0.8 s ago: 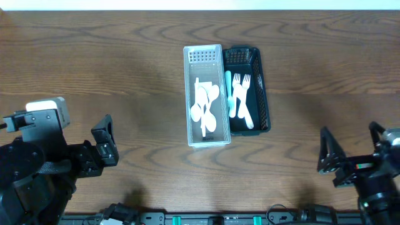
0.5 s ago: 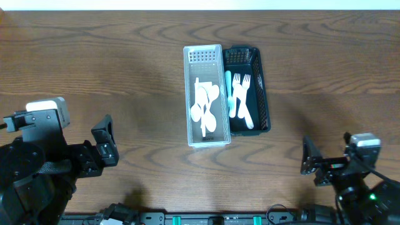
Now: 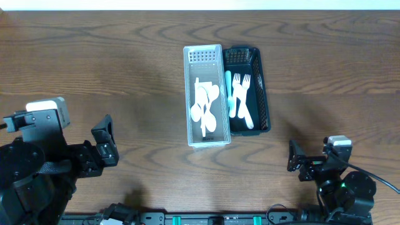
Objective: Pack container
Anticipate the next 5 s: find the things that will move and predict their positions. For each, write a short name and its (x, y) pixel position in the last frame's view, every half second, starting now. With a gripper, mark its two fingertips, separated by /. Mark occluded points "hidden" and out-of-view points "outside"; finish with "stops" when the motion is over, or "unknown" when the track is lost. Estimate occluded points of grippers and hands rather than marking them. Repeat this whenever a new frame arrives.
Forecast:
robot's left gripper: (58, 123)/(109, 119) (58, 123)/(109, 119) (58, 123)/(109, 119) (58, 123)/(109, 119) (58, 123)/(109, 119) (52, 133)/(101, 126) (62, 131)/(101, 118) (84, 135)/(118, 125) (89, 137)/(123, 129) (93, 139)/(126, 132) (93, 139)/(126, 132)
robot's right gripper: (292, 140)/(324, 138) (287, 142)/(318, 140) stops

